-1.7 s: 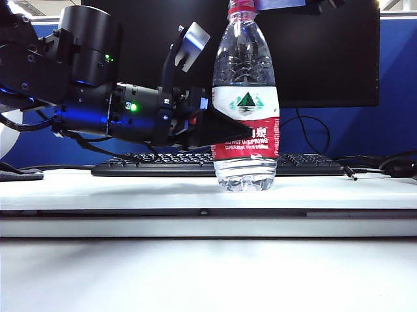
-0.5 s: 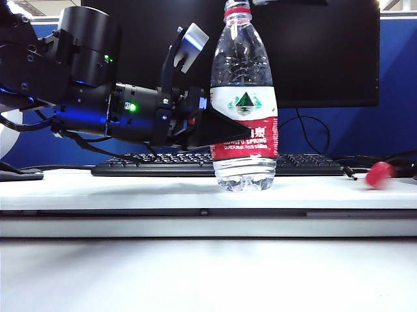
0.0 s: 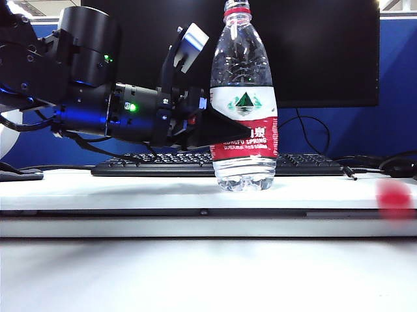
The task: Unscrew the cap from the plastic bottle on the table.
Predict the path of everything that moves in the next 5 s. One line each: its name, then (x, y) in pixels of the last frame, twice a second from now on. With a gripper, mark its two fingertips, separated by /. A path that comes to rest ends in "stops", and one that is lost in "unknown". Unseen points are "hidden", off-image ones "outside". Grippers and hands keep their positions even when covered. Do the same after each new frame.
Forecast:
red bottle cap: (394, 200) (405, 230) (415, 255) stops
robot's left gripper: (250, 140)/(254, 139) (250, 140)/(254, 139) (245, 140)/(249, 140) (244, 141)/(249, 140) (242, 141)/(251, 140) (236, 155)/(254, 154) (232, 161)/(258, 159) (236, 156)/(265, 151) (233, 156)/(264, 151) (228, 152)/(261, 147) (228, 126)/(259, 115)

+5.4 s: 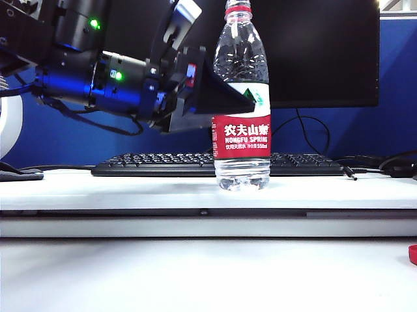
robot's left gripper: (229, 120)/(259, 106) (224, 83)/(254, 69) (215, 22)/outside outside outside outside outside outside outside outside outside

